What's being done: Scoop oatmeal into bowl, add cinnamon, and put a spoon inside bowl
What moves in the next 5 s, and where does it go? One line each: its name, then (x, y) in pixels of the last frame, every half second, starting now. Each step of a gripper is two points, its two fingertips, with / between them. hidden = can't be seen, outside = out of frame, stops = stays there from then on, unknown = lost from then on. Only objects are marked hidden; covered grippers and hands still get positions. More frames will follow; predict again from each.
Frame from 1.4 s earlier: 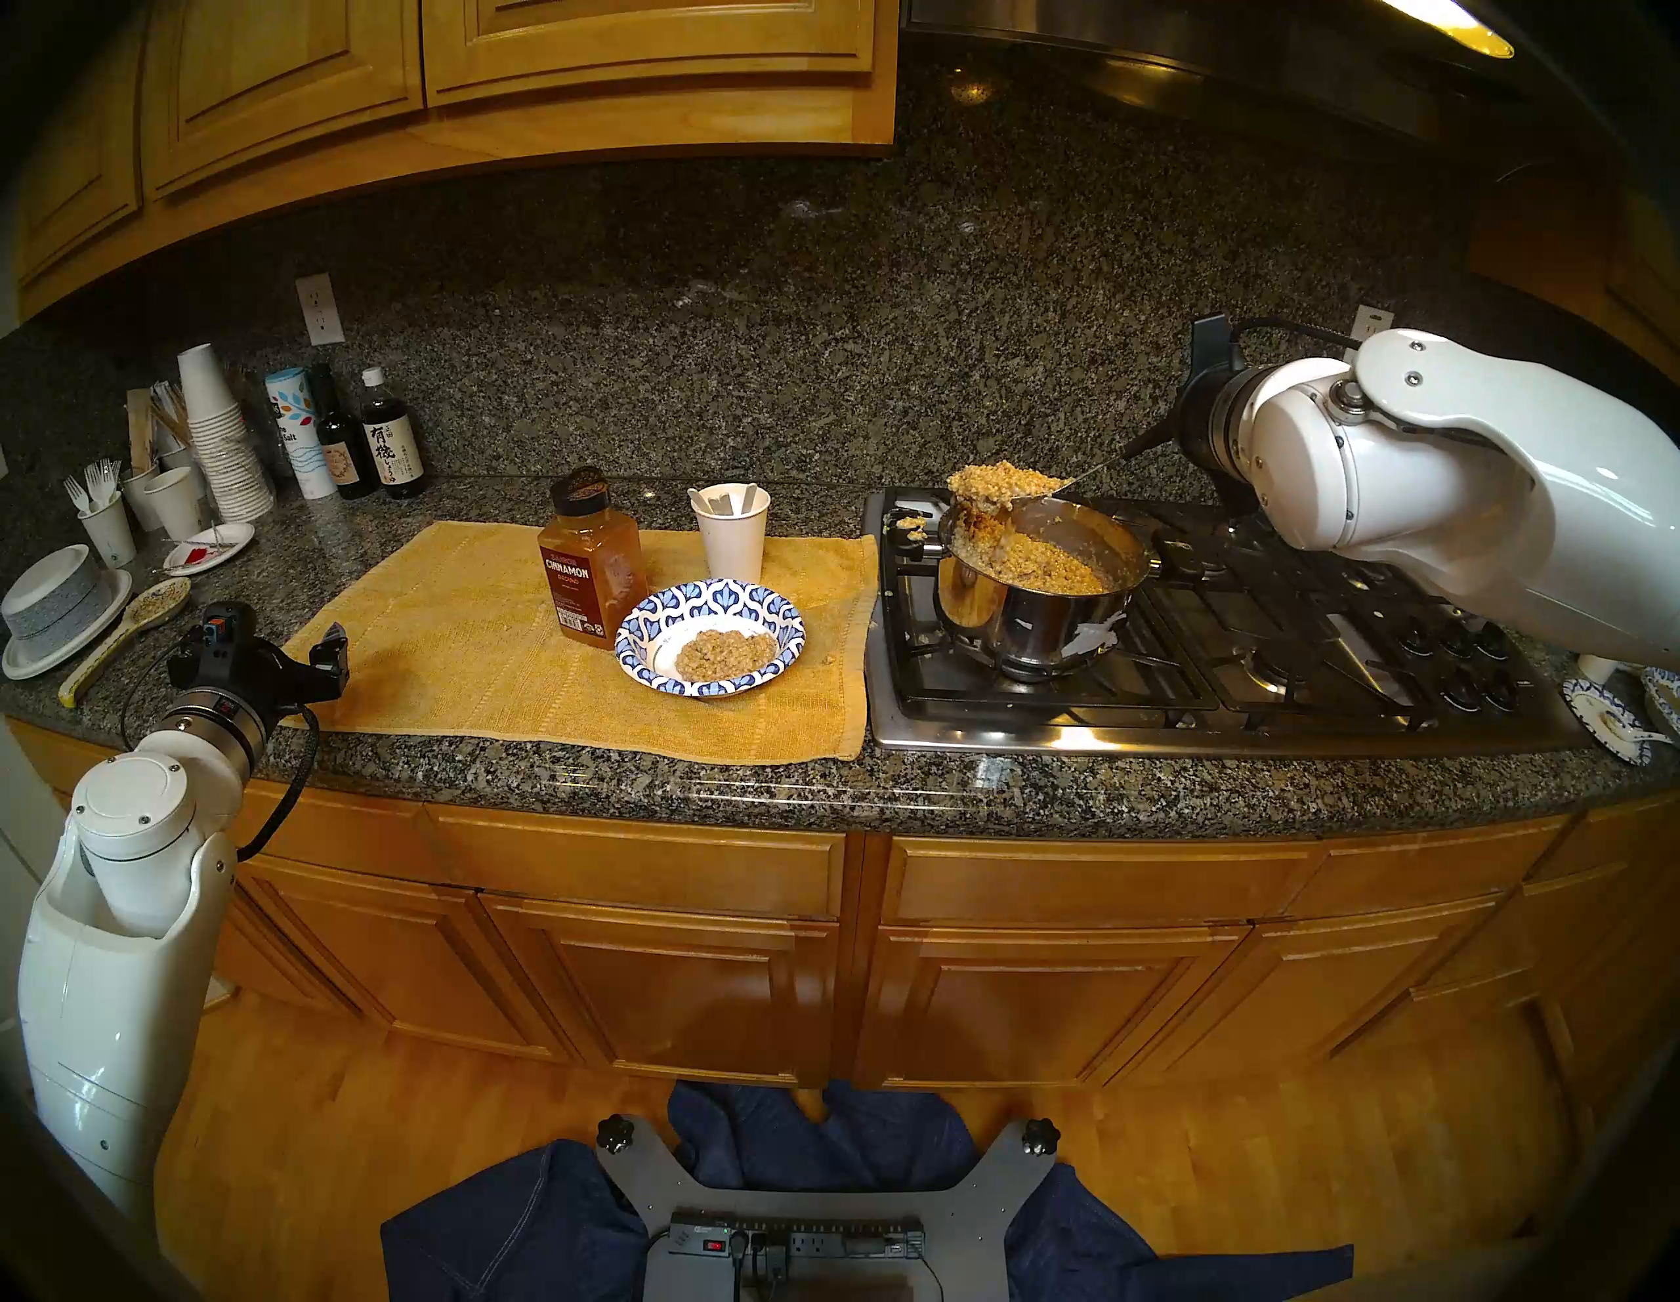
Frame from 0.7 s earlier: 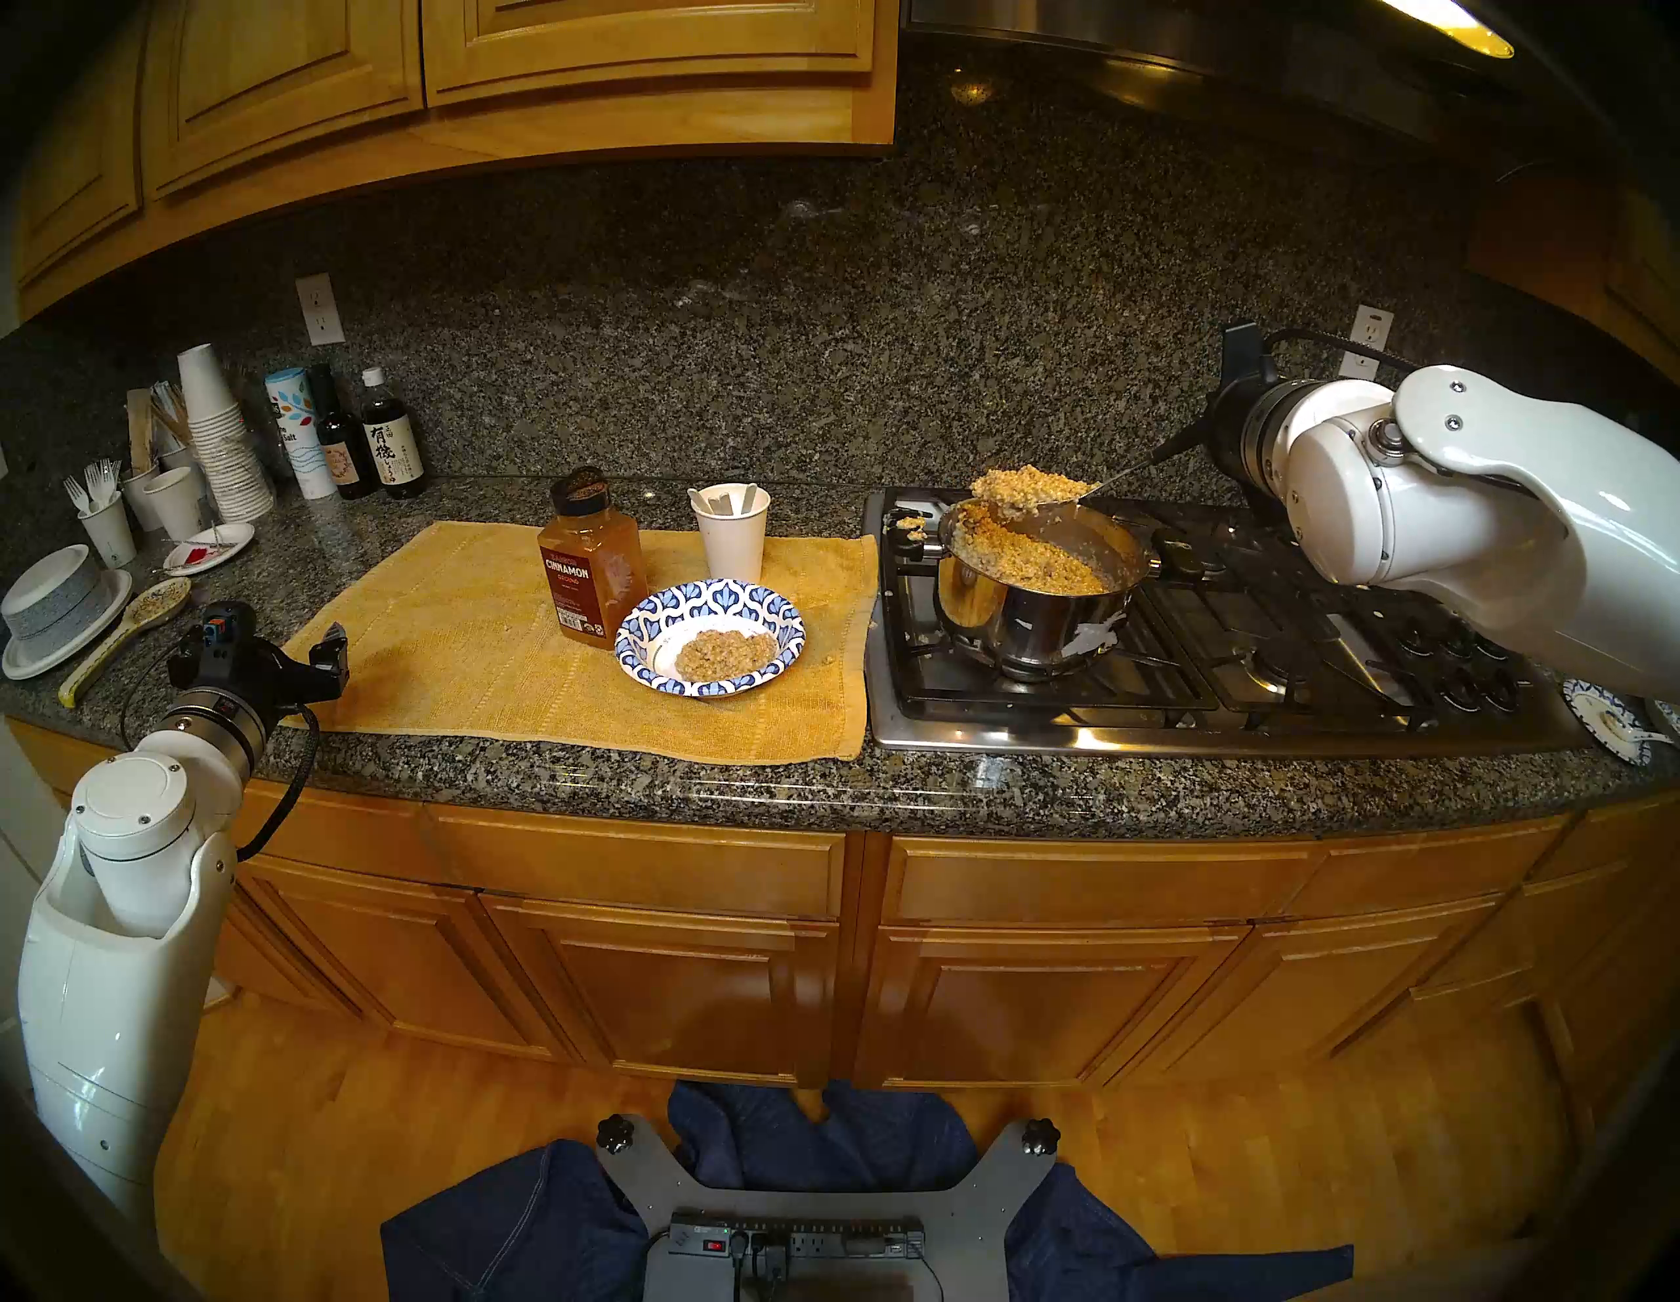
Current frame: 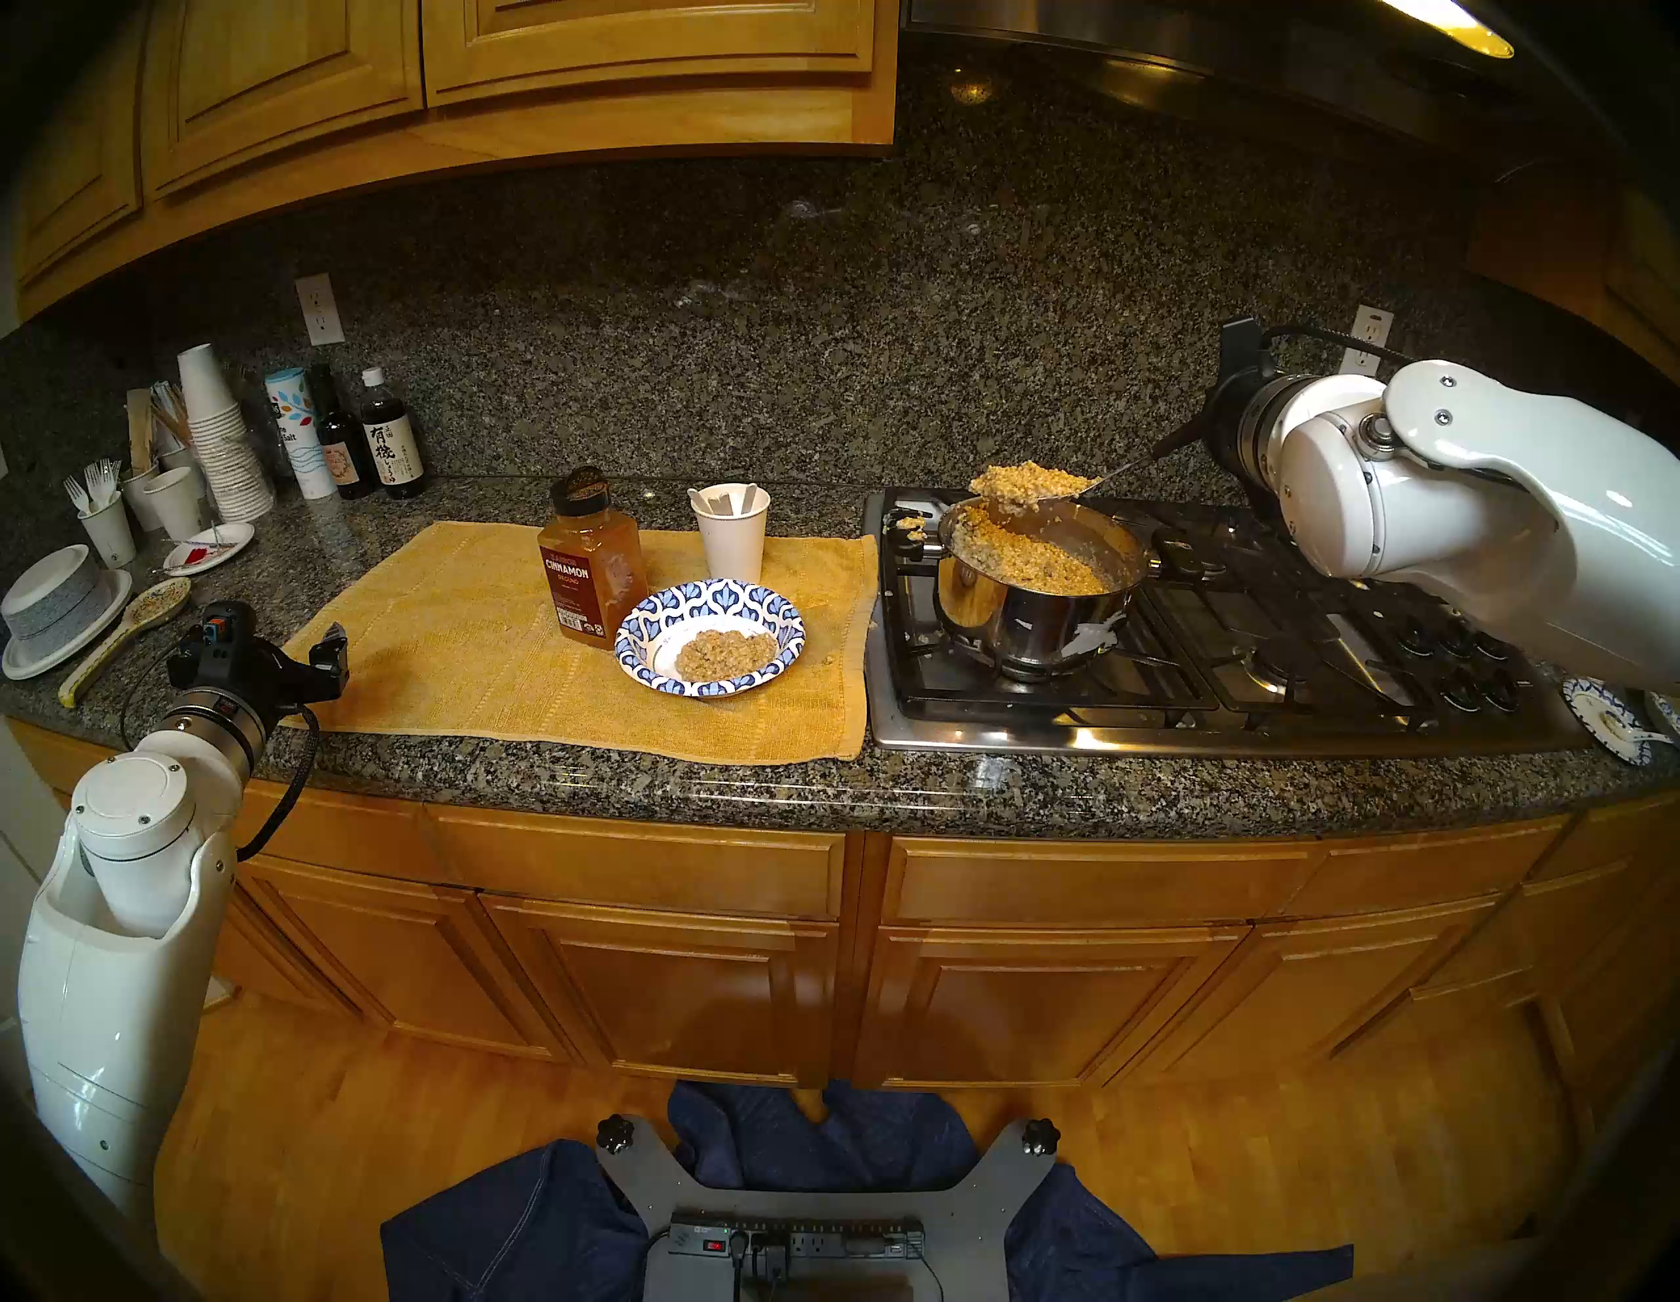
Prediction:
metal serving spoon with black handle: (1082, 470) (1079, 466) (1077, 461) (1076, 459) (1044, 458) (964, 456) (879, 458) (798, 484) (761, 517) (768, 533) (765, 538)
robot's right gripper: (1234, 410)/(1233, 404) (1228, 408)/(1226, 402) (1226, 401)/(1224, 394) (1224, 398)/(1223, 392) (1223, 395)/(1222, 389) (1145, 374)/(1144, 367) (1025, 368)/(1023, 362) (922, 394)/(920, 387) (881, 414)/(878, 409) (871, 422)/(868, 417) (856, 423)/(852, 419)

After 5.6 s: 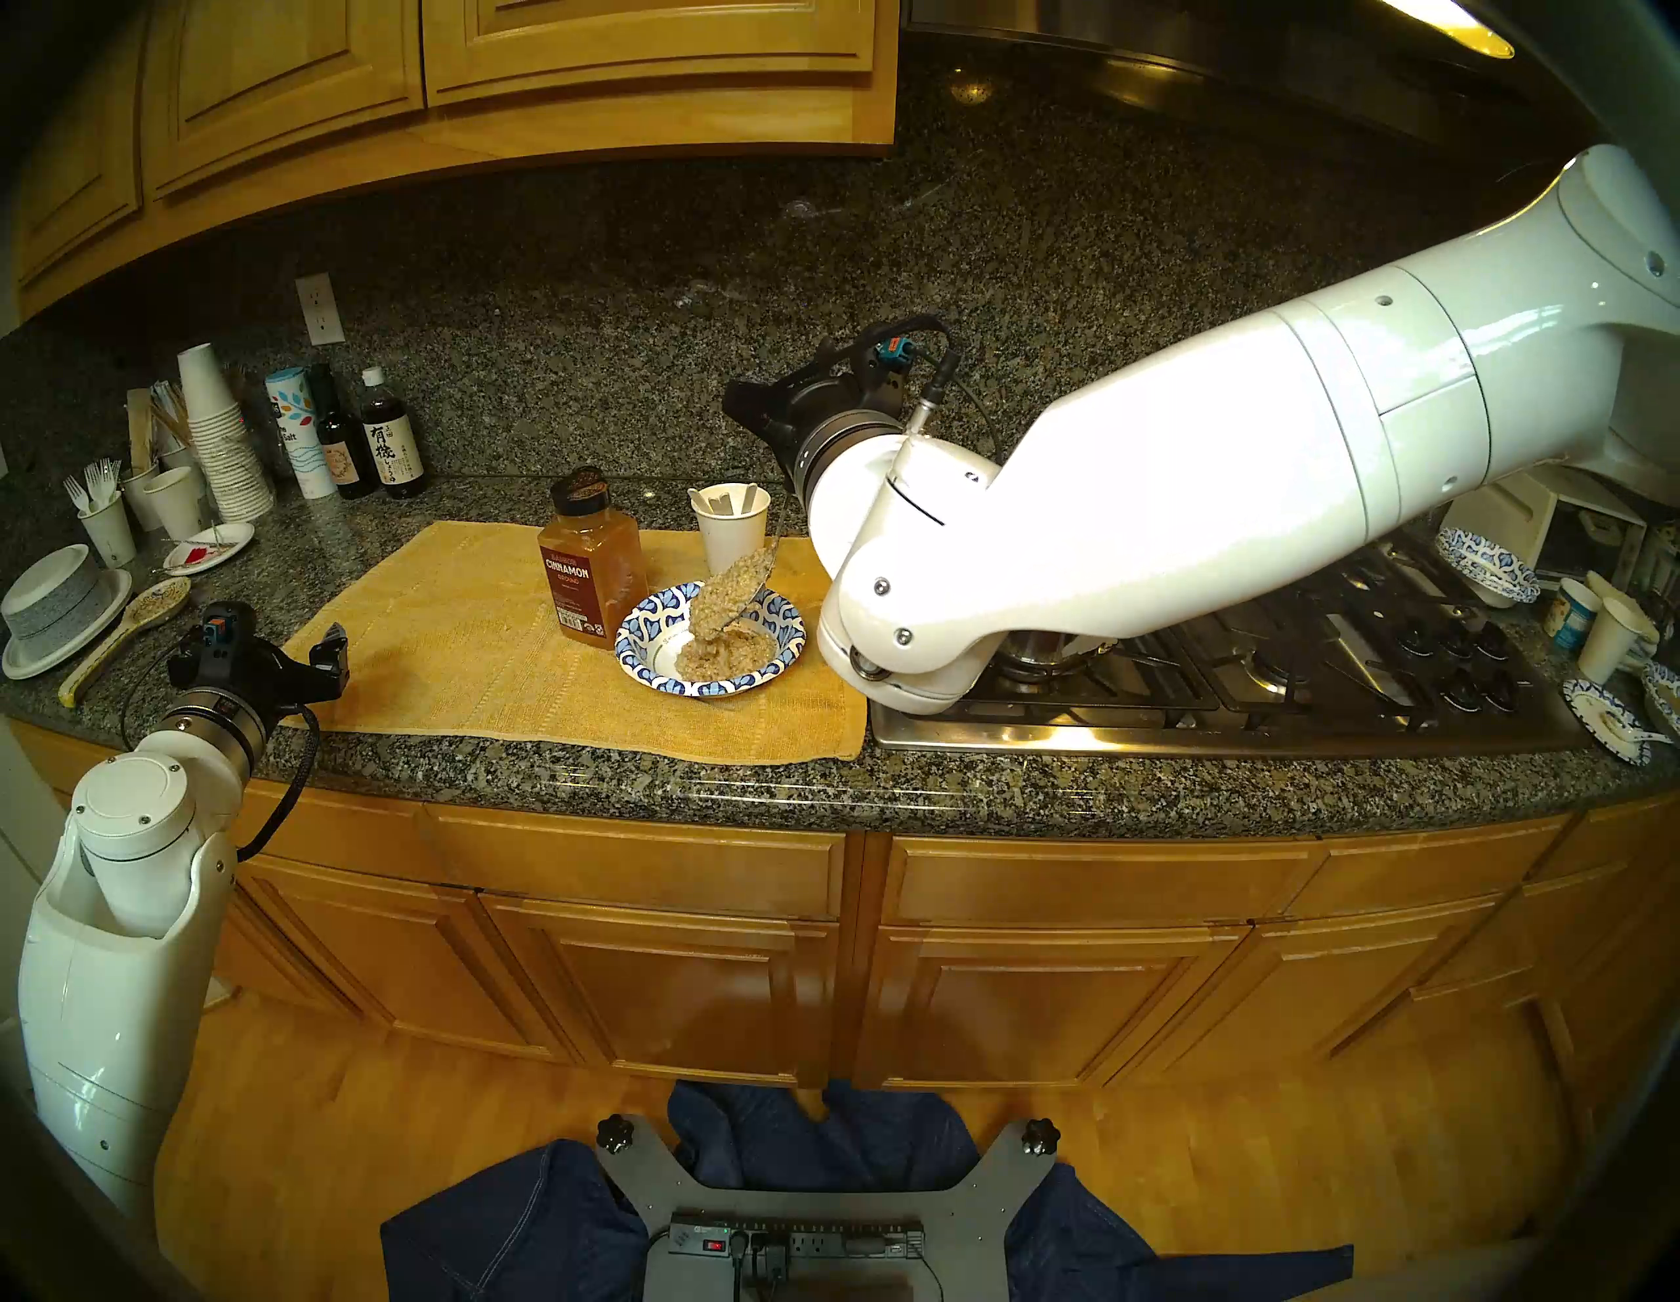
metal serving spoon with black handle: (751, 551) (738, 556) (747, 562) (756, 568) (756, 559) (753, 533) (738, 583) (737, 570) (736, 556) stops
robot's right gripper: (812, 408)/(807, 405) (780, 401)/(775, 400) (761, 403)/(756, 403) (745, 406)/(740, 406) (737, 384)/(732, 386) (720, 368)/(715, 370) (692, 413)/(688, 415) (715, 343)/(710, 346) (682, 405)/(677, 407) (685, 377)/(681, 380) (694, 359)/(689, 361)

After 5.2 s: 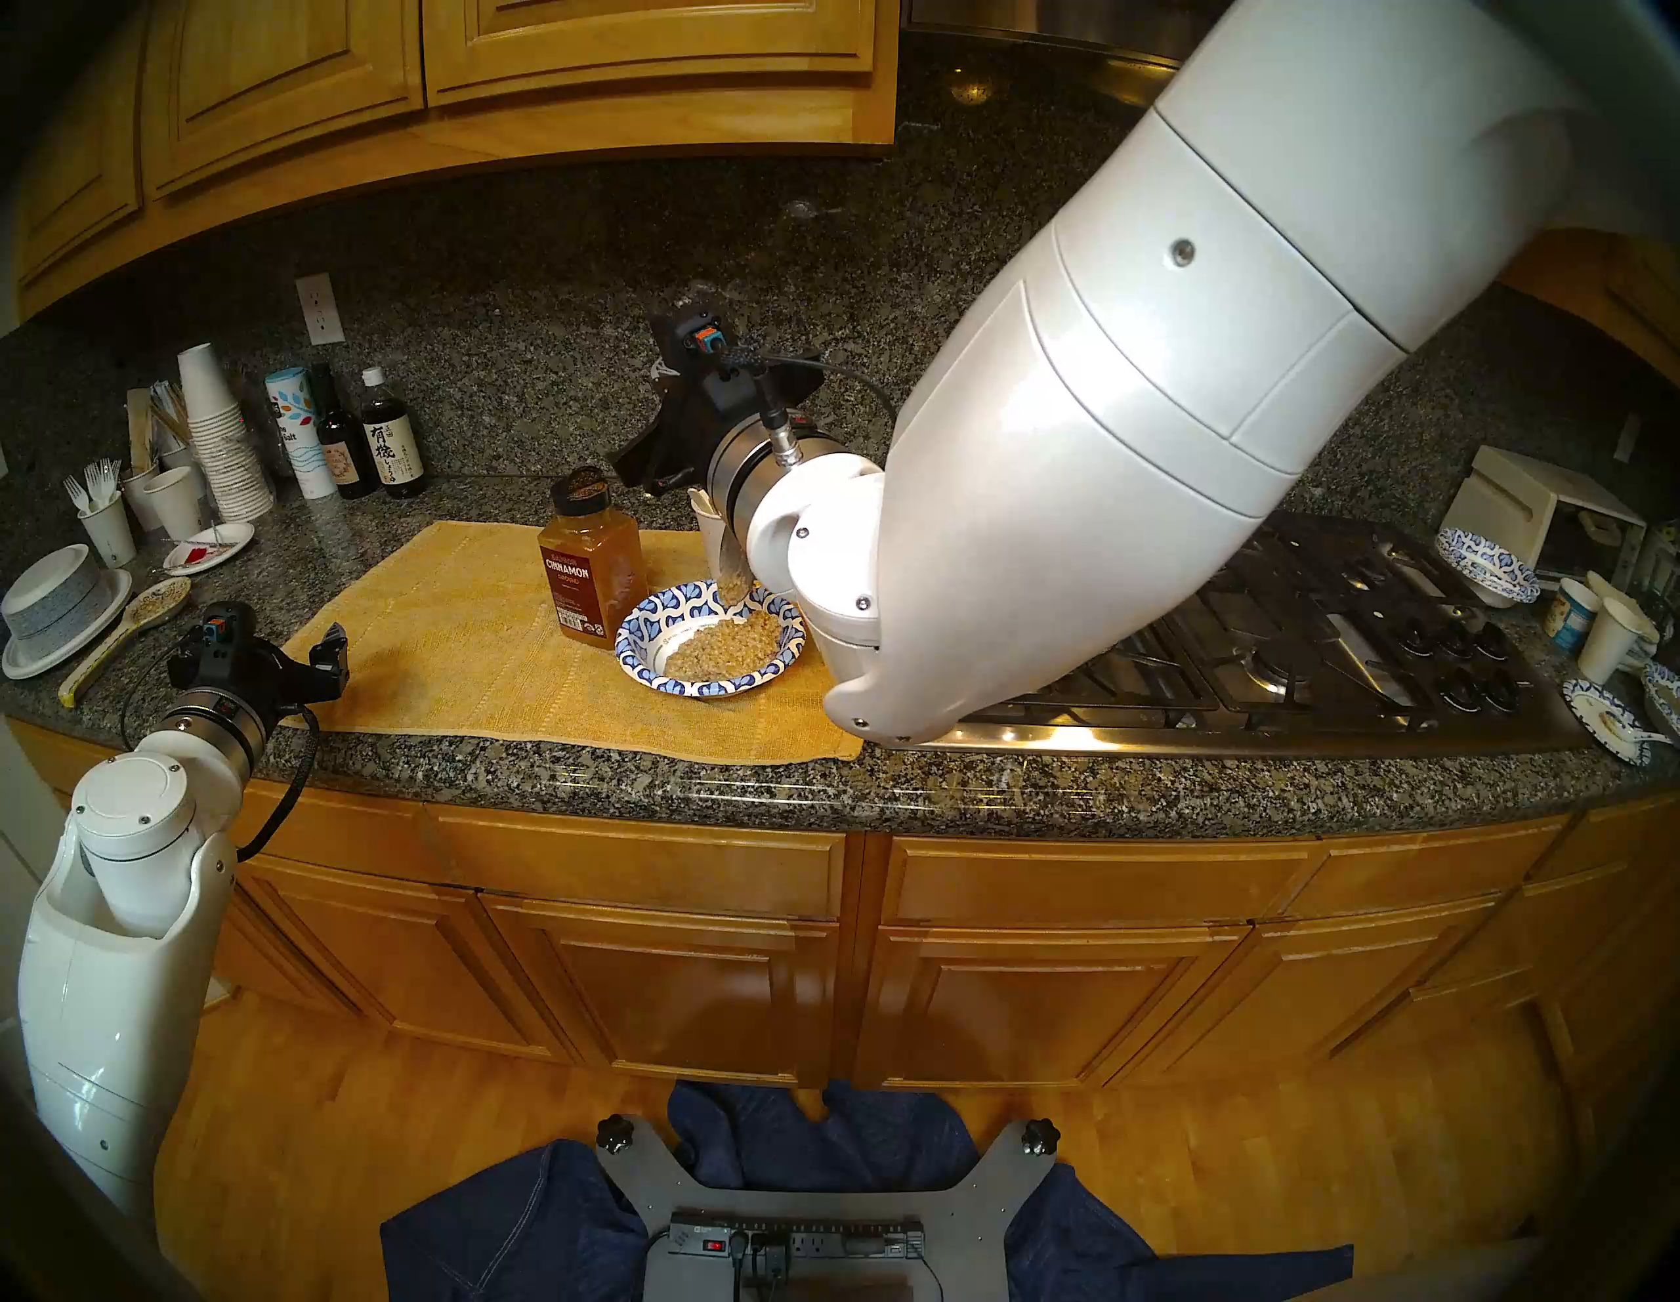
metal serving spoon with black handle: (735, 543) (735, 559) (748, 536) (761, 513) (772, 491) (735, 562) (727, 604) (737, 584) (762, 531) (869, 459) (985, 439)
robot's right gripper: (687, 375)/(682, 378) (681, 398)/(676, 400) (672, 419)/(668, 422) (703, 379)/(698, 381) (746, 330)/(741, 331) (700, 407)/(696, 408) (676, 458)/(671, 461) (686, 436)/(681, 438) (699, 390)/(694, 393) (853, 309)/(848, 311) (1006, 281)/(1002, 282)

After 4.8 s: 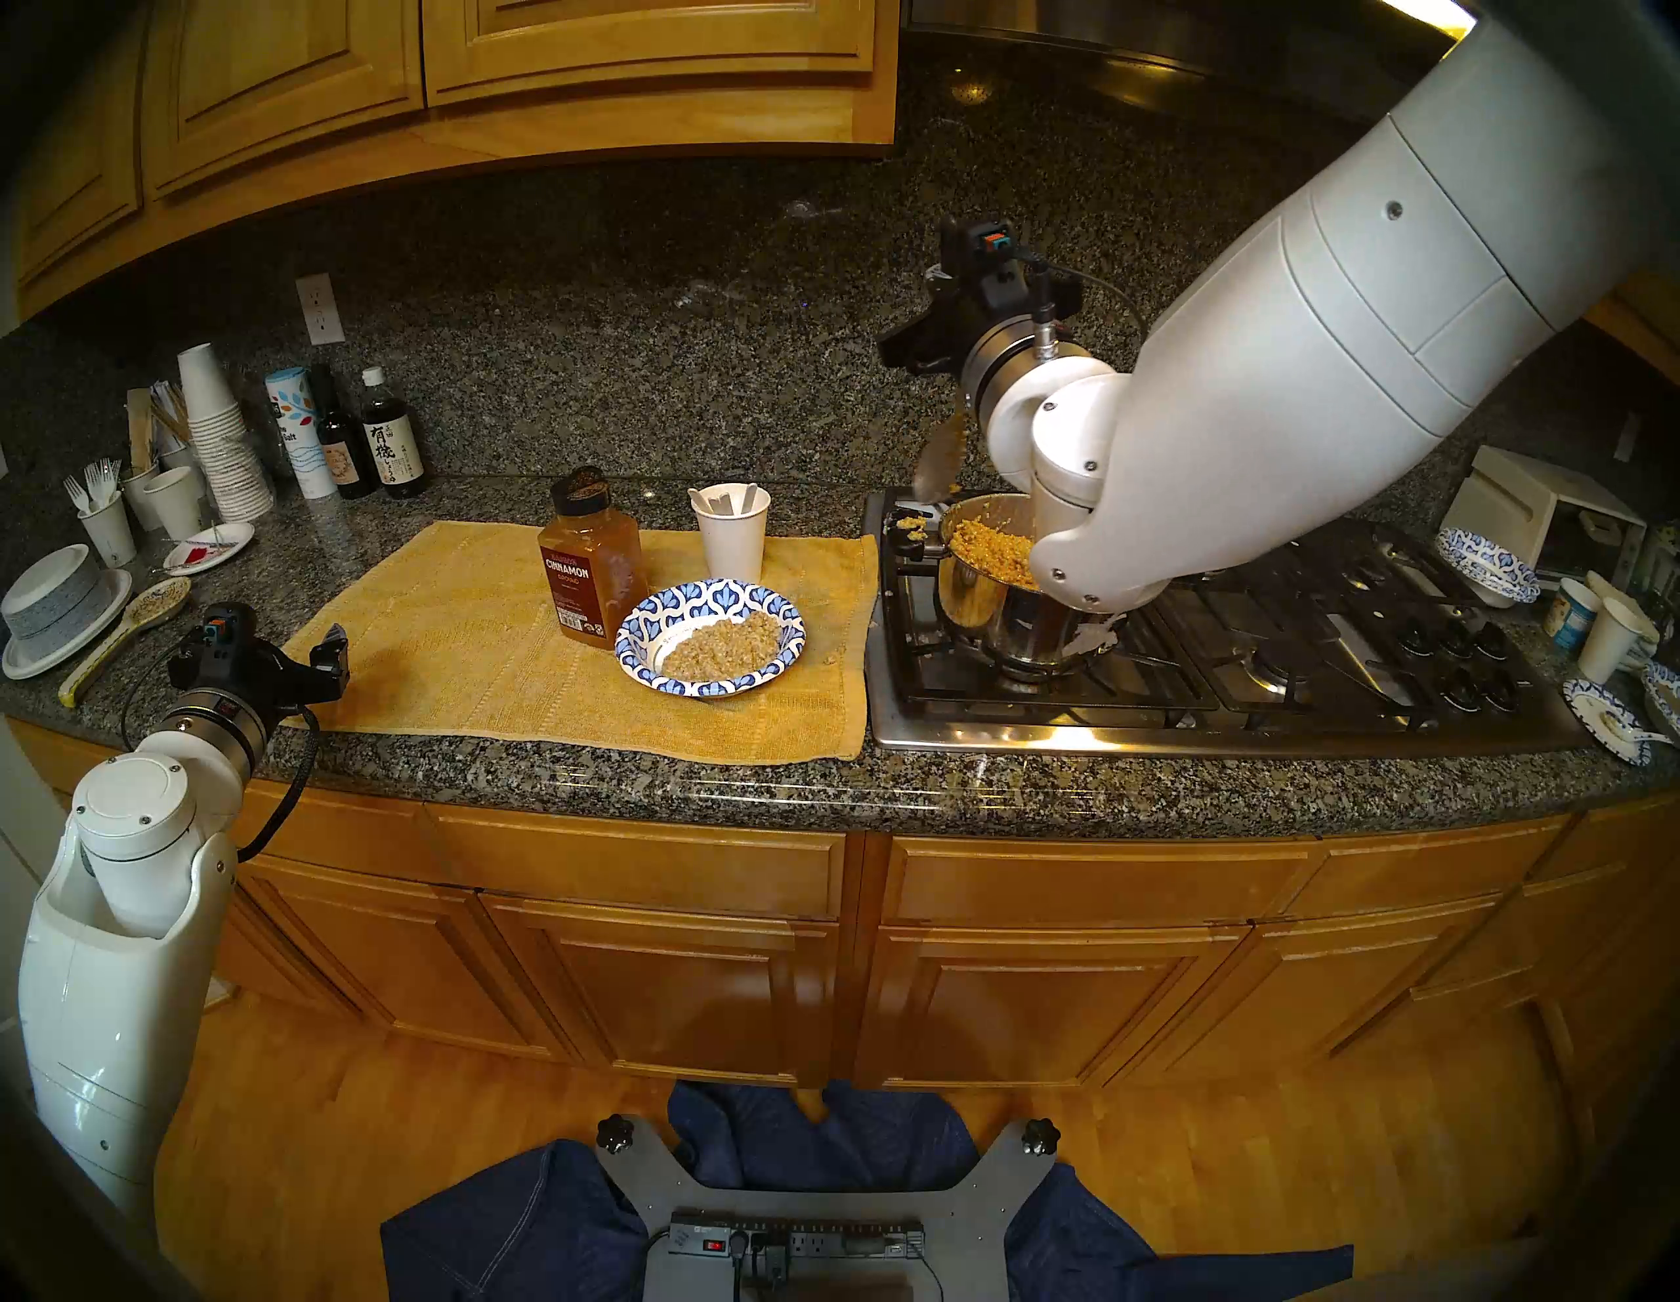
metal serving spoon with black handle: (955, 428) (1029, 457) (1049, 522) (1055, 546) (1095, 548) (1116, 549) (1127, 547) stops
robot's left gripper: (229, 633)/(318, 641) (229, 633)/(318, 641) (229, 633)/(318, 641) (229, 633)/(318, 641) (229, 633)/(318, 641) (229, 633)/(318, 641) (229, 634)/(319, 641) (229, 634)/(319, 641) (233, 637)/(322, 645) (277, 630)/(365, 633) (359, 622)/(444, 626)
robot's right gripper: (953, 281)/(948, 283) (1040, 308)/(1035, 309) (1071, 389)/(1067, 390) (1061, 421)/(1057, 421) (1141, 466)/(1137, 465) (1178, 526)/(1162, 517) (1290, 470)/(1219, 412) (1339, 468)/(1277, 396) (1361, 468)/(1303, 390) (1375, 457)/(1320, 377) (1378, 453)/(1324, 372)

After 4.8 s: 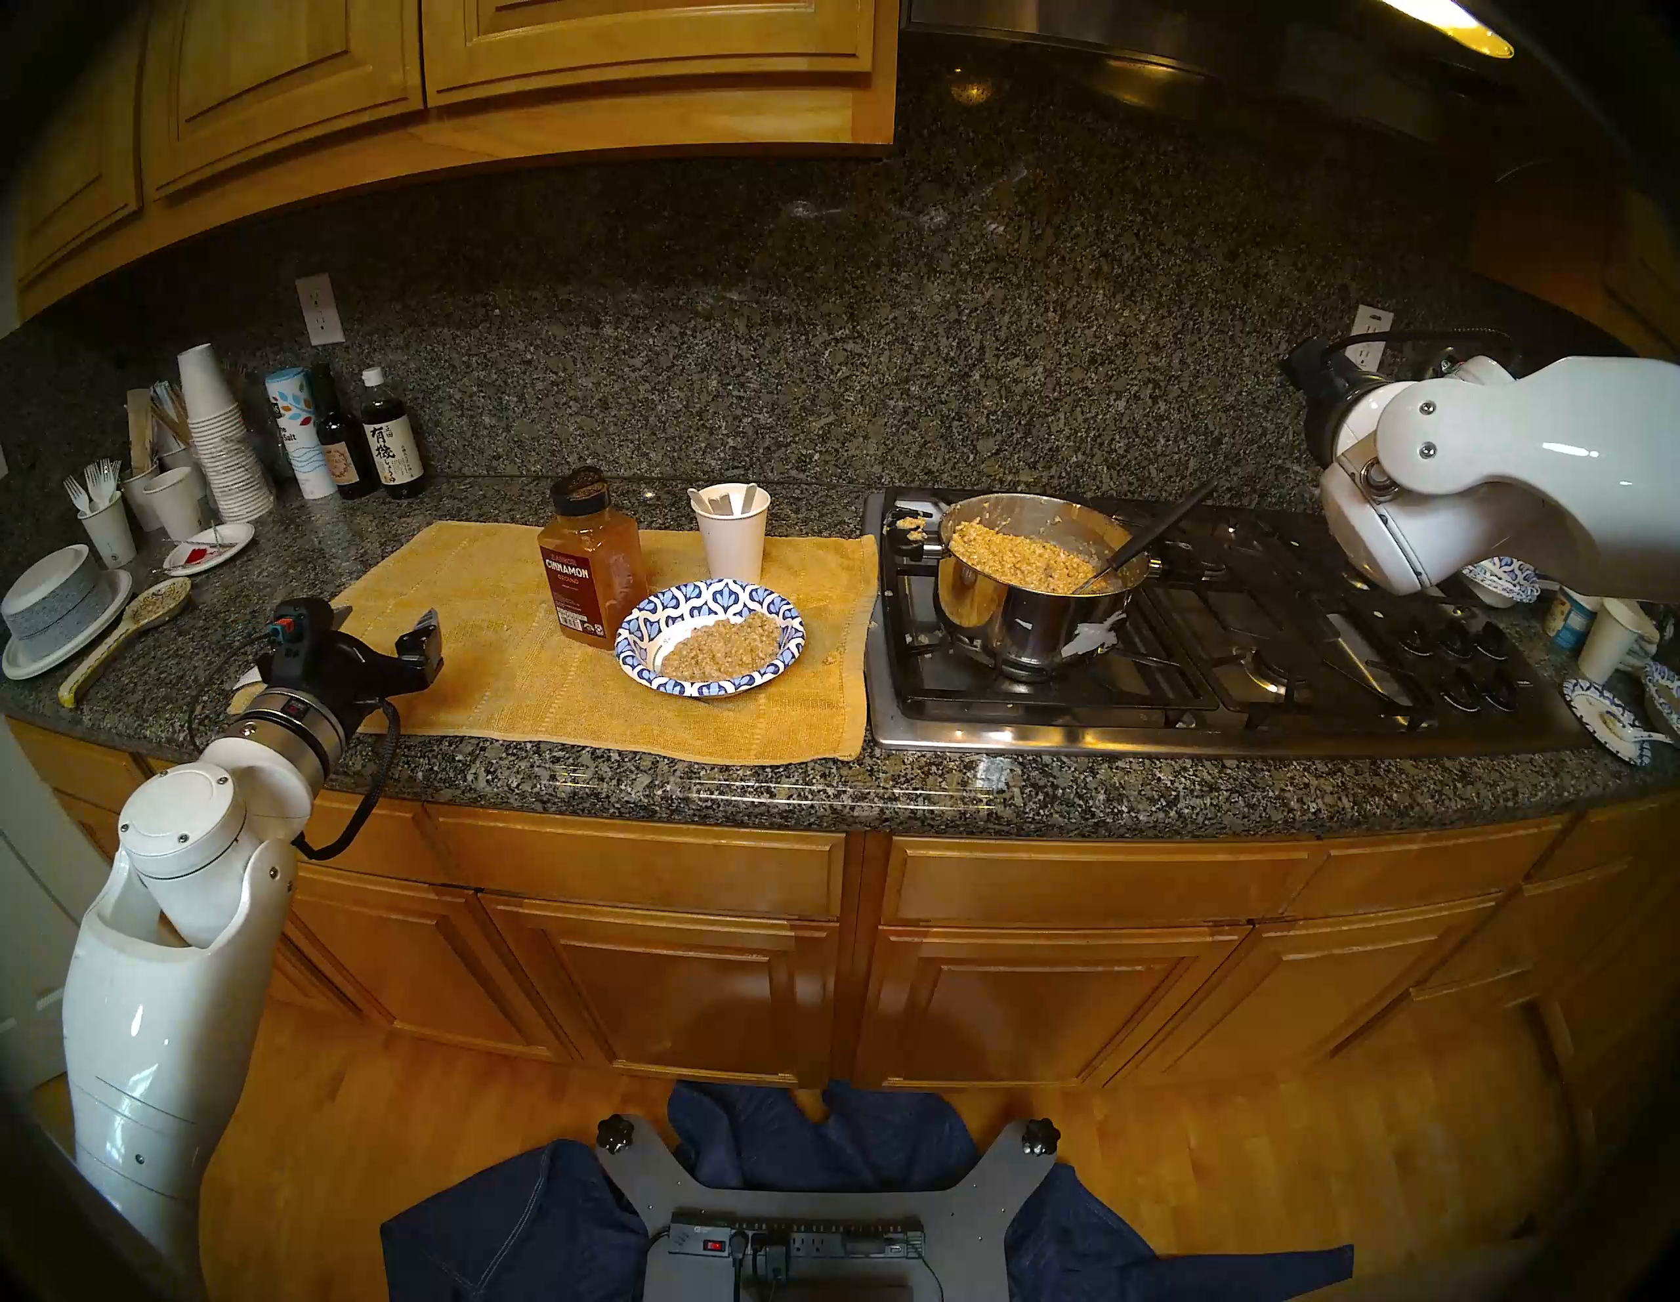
robot's left gripper: (328, 625)/(414, 628) (383, 602)/(468, 608) (431, 584)/(513, 591) (466, 591)/(541, 602) (484, 586)/(554, 599) (501, 571)/(569, 587) (499, 564)/(566, 582) (510, 563)/(576, 582) stops

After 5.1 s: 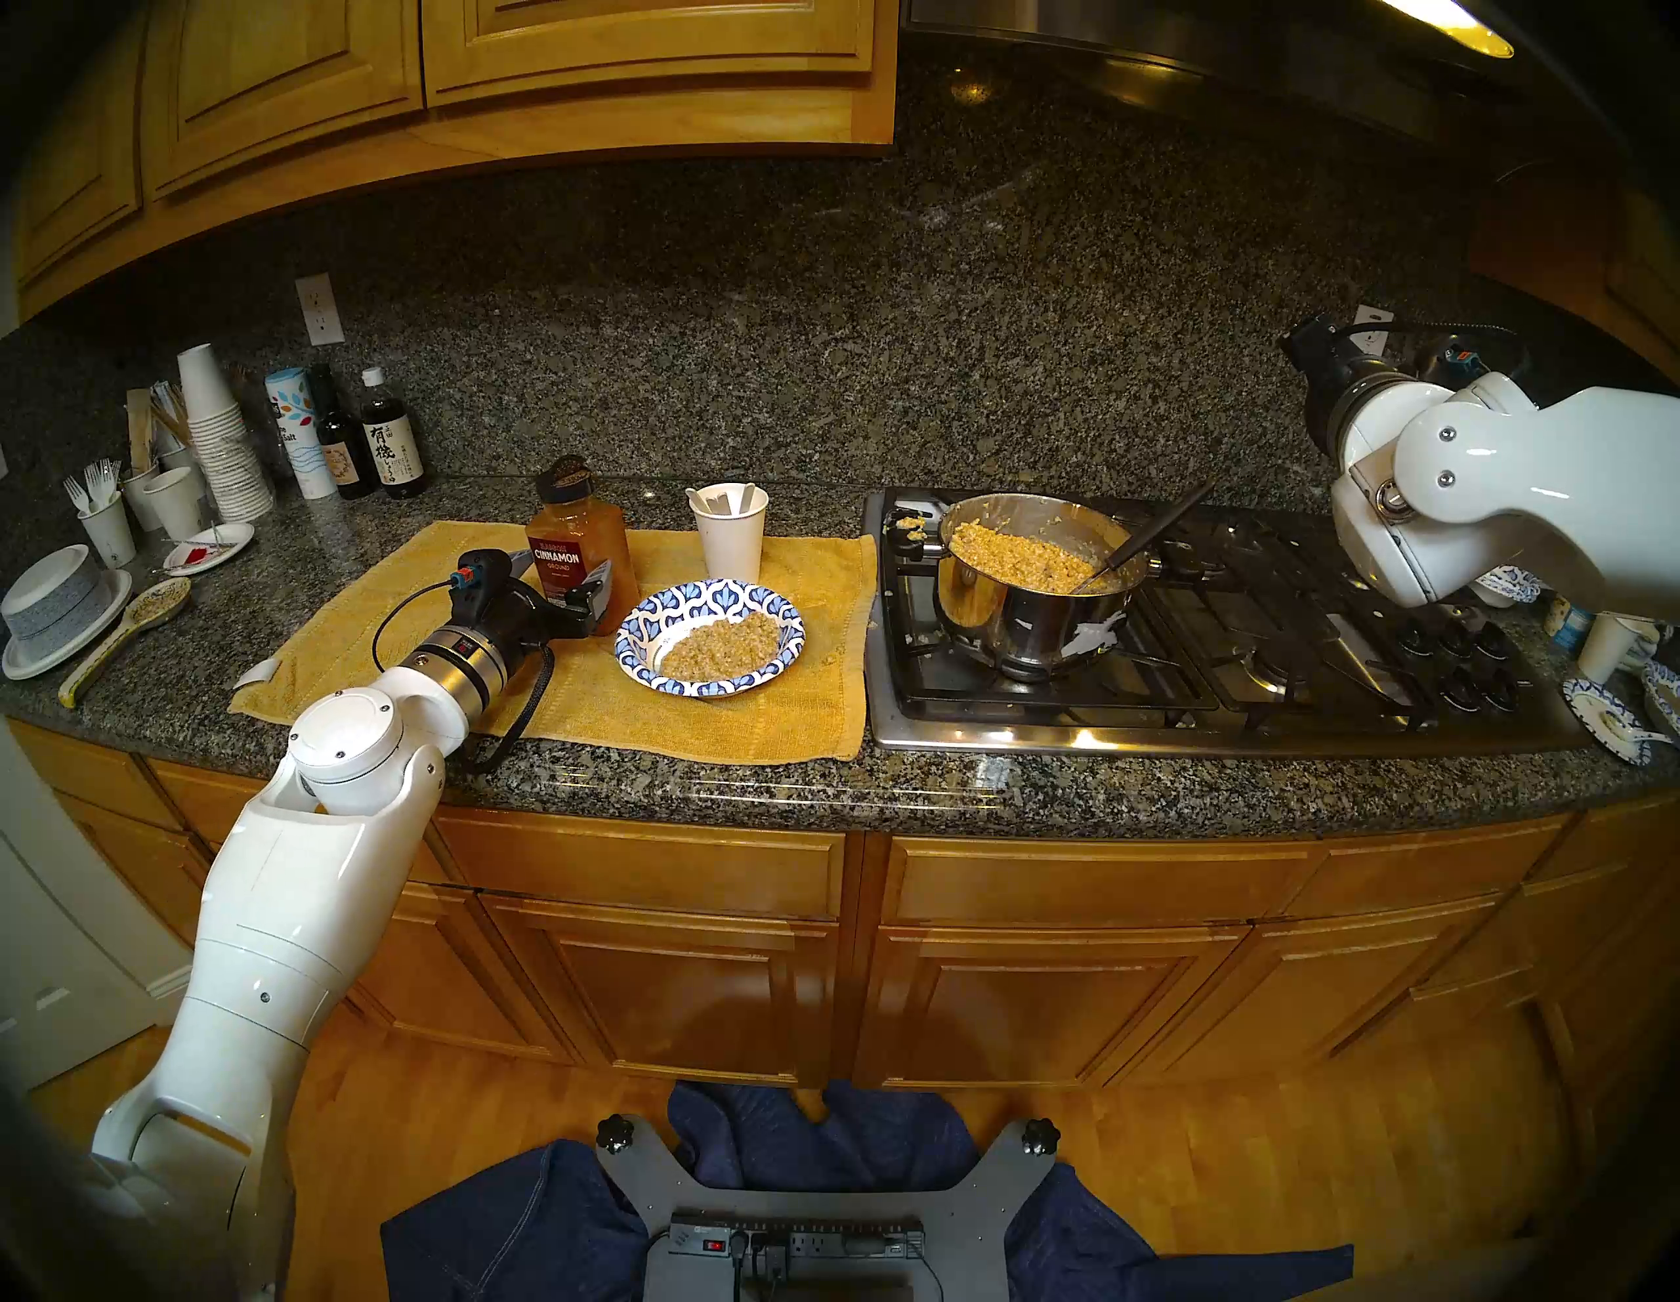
cinnamon jar with black lid: (580, 551) (574, 549) (570, 547) (563, 544) (539, 534) (520, 520) (518, 503) (537, 496) (555, 491) (572, 494) (583, 496)
robot's left gripper: (519, 565)/(587, 579) (520, 568)/(589, 581) (528, 570)/(579, 579) (529, 571)/(571, 577) (497, 569)/(540, 572) (479, 546)/(524, 552) (468, 529)/(516, 544) (478, 520)/(527, 542) (506, 510)/(552, 541) (512, 502)/(553, 538) (546, 506)/(581, 545)

